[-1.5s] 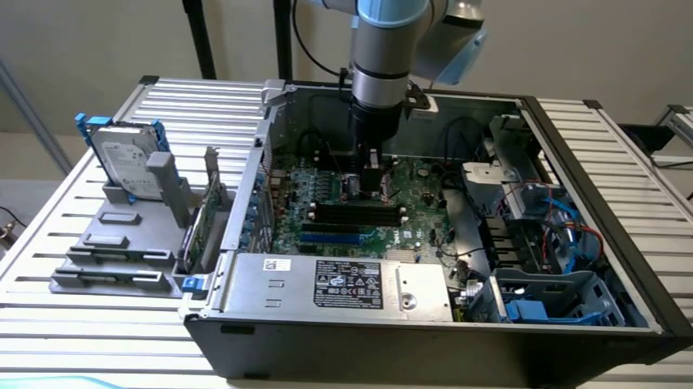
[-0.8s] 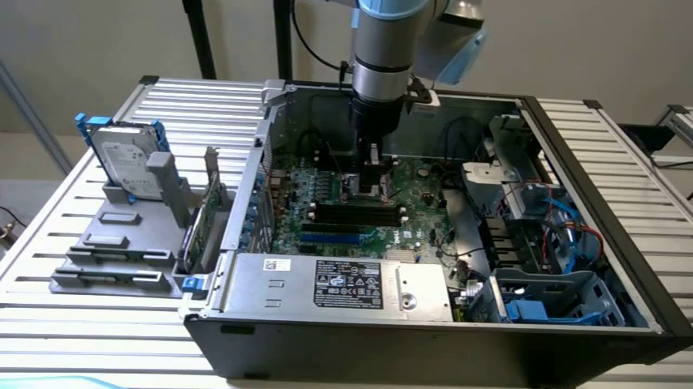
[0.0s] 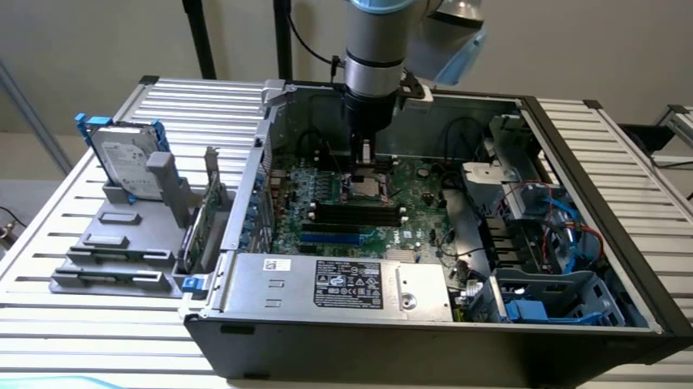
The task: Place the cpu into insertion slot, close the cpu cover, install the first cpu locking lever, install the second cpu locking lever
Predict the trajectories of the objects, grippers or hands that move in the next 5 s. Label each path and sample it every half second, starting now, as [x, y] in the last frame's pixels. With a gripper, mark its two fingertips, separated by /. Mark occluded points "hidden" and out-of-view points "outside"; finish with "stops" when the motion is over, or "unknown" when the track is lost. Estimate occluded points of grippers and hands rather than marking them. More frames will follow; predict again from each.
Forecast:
gripper: [357, 184]/[356, 176] [346, 180]/[346, 180] [342, 180]/[342, 180] [342, 180]/[342, 180] [342, 180]/[342, 180] [343, 180]/[343, 180] [353, 176]/[353, 176] [366, 172]/[366, 172] [380, 167]/[380, 167] [394, 163]/[394, 163] [408, 163]/[408, 163]

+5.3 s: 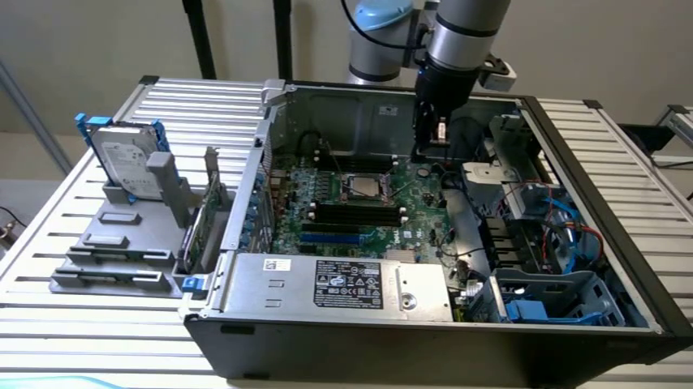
metal CPU socket cover: [402, 183] [402, 183] [402, 183] [402, 183] [398, 180] [393, 177] [387, 176] [372, 181] [367, 186] stops
gripper: [417, 163]/[416, 163] [426, 164]/[426, 164] [425, 169]/[424, 168] [423, 173]/[423, 173] [417, 174]/[416, 174] [406, 173]/[406, 173] [396, 173]/[396, 172] [385, 172]/[385, 171] [375, 171]/[375, 170] [364, 170]/[364, 170] [353, 174]/[353, 173]

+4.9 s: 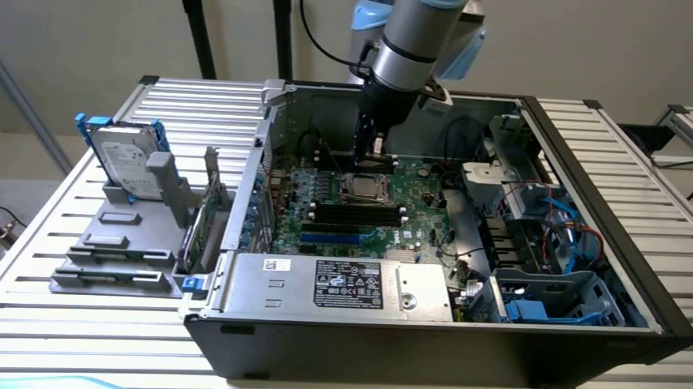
gripper: [355, 173]/[355, 172] [347, 177]/[347, 177] [344, 182]/[344, 182] [344, 186]/[344, 186] [343, 190]/[343, 190] [343, 191]/[343, 191] [342, 187]/[342, 187] [336, 187]/[336, 186] [328, 187]/[328, 186] stops

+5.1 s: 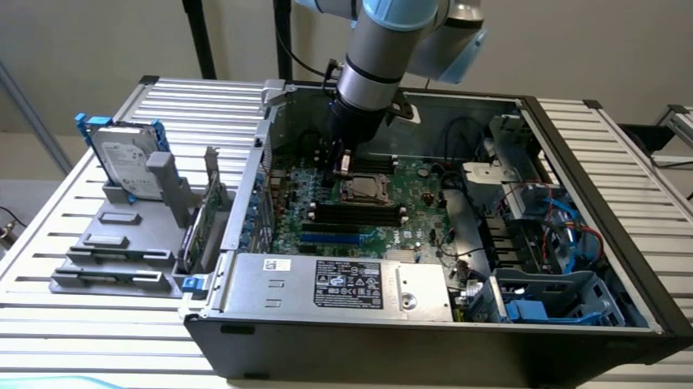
gripper: [327, 187]/[327, 186] [327, 187]/[327, 186] [323, 186]/[323, 186] [320, 183]/[320, 183] [319, 178]/[319, 178] [318, 173]/[318, 173] [319, 172]/[319, 172] stops

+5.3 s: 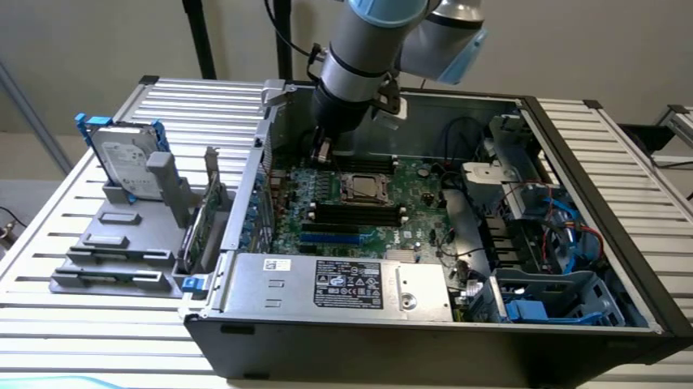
gripper: [313, 168]/[313, 167] [312, 163]/[312, 162] [312, 160]/[312, 160] [314, 159]/[314, 158] [315, 157]/[315, 157] [317, 156]/[317, 156] [317, 156]/[317, 155] [316, 155]/[316, 155] [317, 154]/[317, 154] stops

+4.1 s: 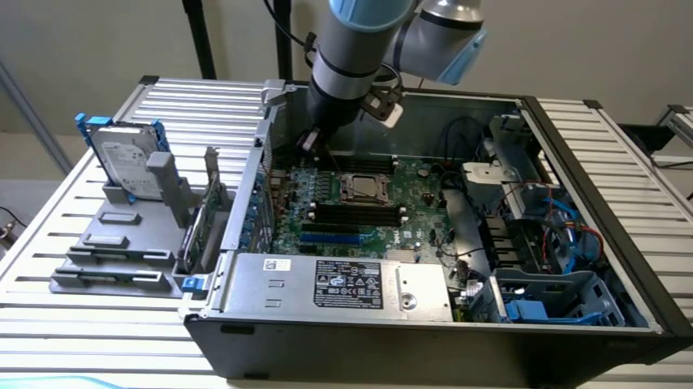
thin metal locking lever: [334, 159] [334, 159] [334, 159] [334, 159] [334, 159] [337, 159] [342, 160] [347, 162] [352, 163] stops
gripper: [317, 154]/[317, 154] [317, 152]/[317, 152] [316, 149]/[317, 149] [317, 148]/[317, 148] [318, 147]/[318, 147] [320, 147]/[320, 146] [326, 146]/[326, 146] [338, 146]/[338, 146] [350, 147]/[350, 146] stops

